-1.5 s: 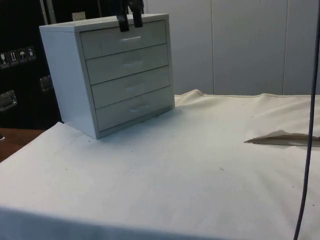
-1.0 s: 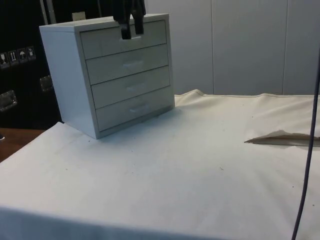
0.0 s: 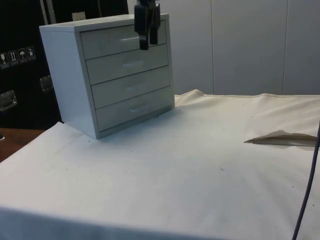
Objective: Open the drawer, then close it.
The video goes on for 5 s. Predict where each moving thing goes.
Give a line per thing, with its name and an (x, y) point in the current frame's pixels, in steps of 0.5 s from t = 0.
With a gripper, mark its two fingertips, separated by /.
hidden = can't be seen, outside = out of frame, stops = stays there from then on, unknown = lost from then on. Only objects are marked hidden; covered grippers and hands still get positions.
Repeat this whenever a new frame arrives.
black two-finger gripper: (144, 49)/(154, 43) (146, 48)/(153, 41) (149, 48)/(153, 39) (151, 48)/(153, 37) (154, 52)/(153, 39) (156, 55)/(151, 40) (155, 54)/(148, 37) (153, 53)/(145, 33) (150, 53)/(141, 33) (148, 53)/(138, 32) (146, 53)/(136, 31)

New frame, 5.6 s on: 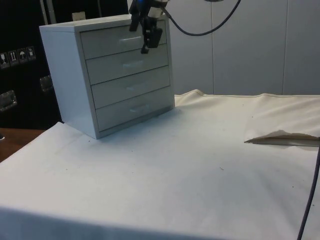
black two-finger gripper: (145, 53)/(133, 31) (144, 54)/(132, 32) (144, 56)/(131, 34) (143, 58)/(130, 35) (138, 53)/(130, 38) (134, 48)/(130, 40) (132, 47)/(130, 41) (131, 47)/(129, 41) (130, 47)/(128, 41) (132, 46)/(130, 40) (136, 47)/(135, 41)

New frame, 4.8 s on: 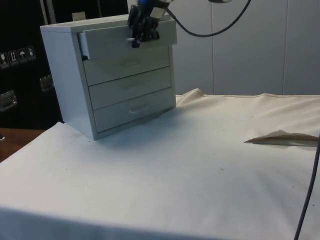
gray metal drawer: (127, 40) (130, 41) (133, 41) (136, 42) (138, 43) (140, 44) (141, 47) stops
black two-finger gripper: (135, 47)/(134, 41) (138, 47)/(136, 41) (144, 49)/(142, 43) (150, 51)/(148, 45) (154, 52)/(152, 46) (158, 53)/(156, 47) (161, 58)/(156, 50) (175, 67)/(164, 52) (189, 76)/(171, 53) (198, 81)/(176, 55) (196, 81)/(178, 60)

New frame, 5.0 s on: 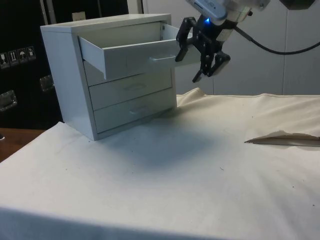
gray metal drawer: (141, 50) (141, 50) (141, 50) (141, 50) (140, 49) (138, 46) (136, 44) (135, 43) (133, 43) (130, 42) (128, 41)
black two-finger gripper: (195, 81)/(178, 61) (189, 75)/(183, 68) (187, 69)/(185, 66) (188, 61)/(186, 59) (185, 52)/(183, 50) (179, 42)/(177, 40) (171, 34)/(169, 32) (165, 34)/(163, 32) (161, 33)/(159, 31) (155, 32)/(154, 30) (149, 31)/(148, 28)

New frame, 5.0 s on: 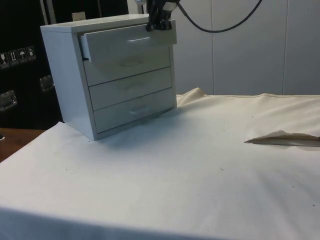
black two-finger gripper: (150, 31)/(149, 28) (145, 31)/(143, 28) (142, 32)/(142, 31) (142, 34)/(141, 32) (142, 36)/(141, 34) (145, 36)/(144, 34) (150, 33)/(149, 31) (154, 29)/(153, 27) (157, 26)/(156, 23) (158, 30)/(158, 20) (158, 35)/(161, 18)

